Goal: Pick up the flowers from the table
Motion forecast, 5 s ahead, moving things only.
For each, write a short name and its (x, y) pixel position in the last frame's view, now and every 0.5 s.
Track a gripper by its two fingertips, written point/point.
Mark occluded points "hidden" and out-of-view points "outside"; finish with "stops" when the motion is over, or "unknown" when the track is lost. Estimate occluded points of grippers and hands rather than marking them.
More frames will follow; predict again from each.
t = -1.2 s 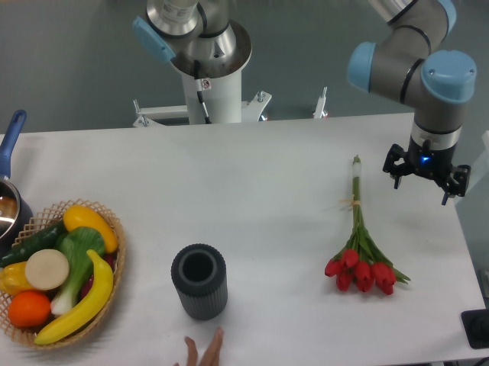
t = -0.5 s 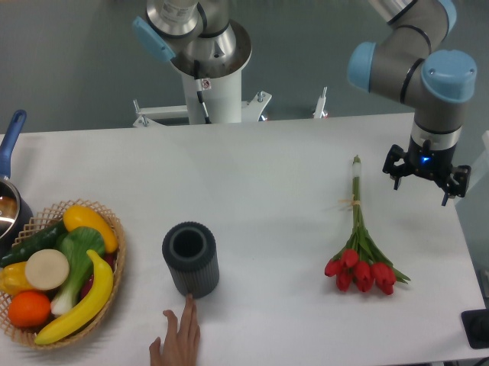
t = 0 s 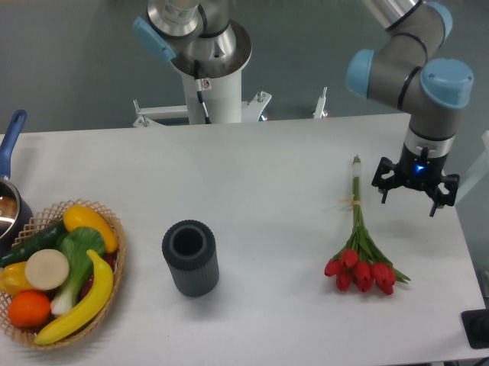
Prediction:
bouquet of red tulips: (362, 244) (362, 244) (362, 244) (362, 244) (362, 244) (361, 244) (359, 243) (358, 242) (359, 243) (363, 232) (369, 216)
gripper: (429, 212)/(385, 201) (406, 218)/(365, 208) (390, 221)/(351, 210) (377, 227)/(339, 216) (375, 232)/(337, 221) (374, 234)/(338, 223) (368, 234)/(342, 226) (362, 233)/(347, 228) (360, 233)/(349, 229) (373, 222)/(359, 219) (369, 205)/(353, 202)

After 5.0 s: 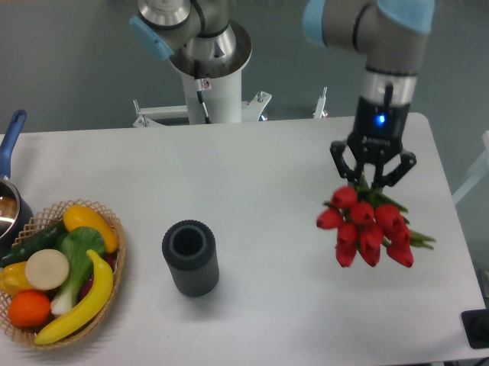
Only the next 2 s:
bouquet of red tulips: (369, 216) (335, 188) (308, 173) (305, 171) (306, 169)
gripper: (369, 205)/(353, 202) (330, 190)/(310, 183) (301, 192)/(282, 183) (301, 191)/(282, 182) unknown

